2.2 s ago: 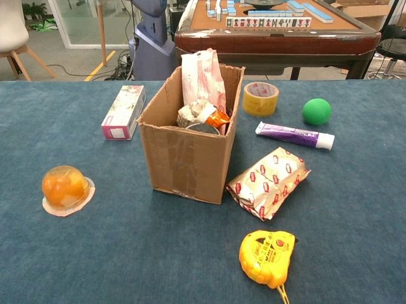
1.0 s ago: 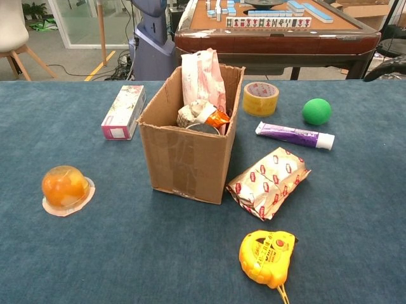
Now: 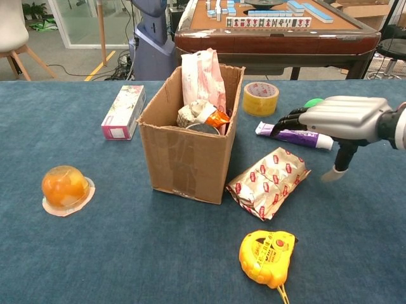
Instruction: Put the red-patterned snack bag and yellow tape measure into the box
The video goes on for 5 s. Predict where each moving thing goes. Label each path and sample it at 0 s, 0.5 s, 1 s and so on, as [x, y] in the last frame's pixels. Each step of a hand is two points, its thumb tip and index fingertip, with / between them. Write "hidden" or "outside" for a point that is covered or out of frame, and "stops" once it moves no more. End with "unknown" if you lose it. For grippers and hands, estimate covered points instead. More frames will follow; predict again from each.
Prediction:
red-patterned snack bag: [268, 184] [268, 184] [267, 184] [268, 183] [274, 174] [300, 129] [279, 61] [237, 45] [210, 67] [206, 88] [207, 93]
five-fingered robot hand: [322, 179]/[271, 136] [307, 186]/[259, 145] [299, 189]/[252, 150] [299, 188]/[257, 152] [302, 175]/[276, 147] [331, 129]/[302, 96] [312, 65]/[283, 28] [270, 49]/[245, 12] [240, 66]/[216, 29] [232, 67]/[203, 17] [283, 56]/[237, 2]

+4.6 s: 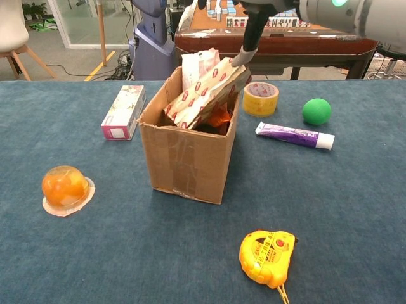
yellow tape measure: [267, 258] [267, 258] [267, 258] [267, 258] [267, 258] [267, 258] [267, 258] [267, 258] [266, 259] [264, 256] [267, 236]
five-fingered robot hand: [232, 65]/[201, 8] [301, 53]/[251, 0] [338, 127]/[263, 54] [345, 207]/[266, 147] [337, 243]/[262, 191] [310, 260]/[241, 211] [296, 264]/[230, 221] [290, 271]/[223, 233] [287, 276]/[228, 241] [284, 273]/[236, 242] [286, 255]/[239, 220]

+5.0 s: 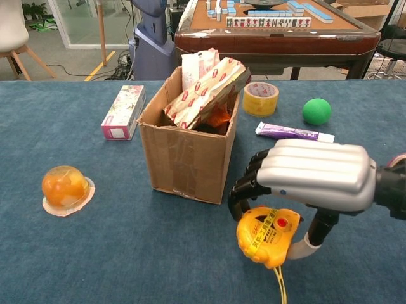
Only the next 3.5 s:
yellow tape measure: [267, 236] [254, 150] [231, 80] [209, 67] [187, 87] [182, 103] [176, 105] [178, 105]
five-fingered robot hand: [286, 255]/[239, 220] [273, 173]/[224, 130] [245, 106]/[204, 58] [220, 90]/[187, 47] [207, 95]/[169, 48] [211, 94]/[165, 37] [323, 71]/[273, 0] outside

